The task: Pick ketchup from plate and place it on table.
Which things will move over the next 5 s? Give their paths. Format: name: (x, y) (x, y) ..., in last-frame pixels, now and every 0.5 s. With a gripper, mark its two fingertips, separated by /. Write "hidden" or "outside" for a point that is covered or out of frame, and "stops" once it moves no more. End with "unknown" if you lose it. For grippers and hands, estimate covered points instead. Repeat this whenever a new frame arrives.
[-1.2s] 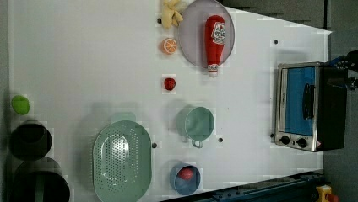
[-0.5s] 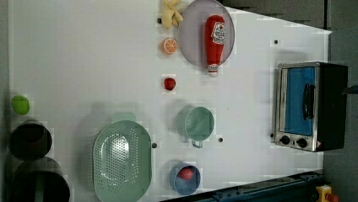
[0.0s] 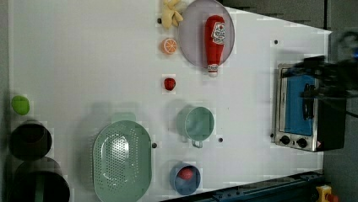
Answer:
red plush ketchup bottle: (214, 44) (214, 44) (214, 44) (214, 44) (214, 43) (217, 41) (237, 38) (285, 41) (316, 64) (291, 92) (267, 99)
black robot gripper: (282, 75)/(300, 95) (238, 74)/(258, 83) (223, 58)/(242, 63) (212, 48)/(230, 52) (203, 45)/(220, 47) (205, 45)/(218, 47) (224, 40)/(237, 43) (270, 41)/(284, 44) (299, 62)/(313, 65) (277, 89)/(291, 93) (255, 96)/(268, 100)

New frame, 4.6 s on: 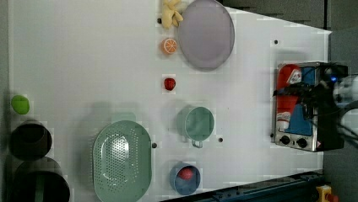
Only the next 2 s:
red plush ketchup bottle: (288, 95) (264, 99) (243, 102) (231, 103) (231, 103)
black robot gripper: (274, 93)/(288, 97) (252, 96)/(265, 100) (235, 99)/(249, 105) (246, 94)/(262, 108) (270, 85)/(286, 102)

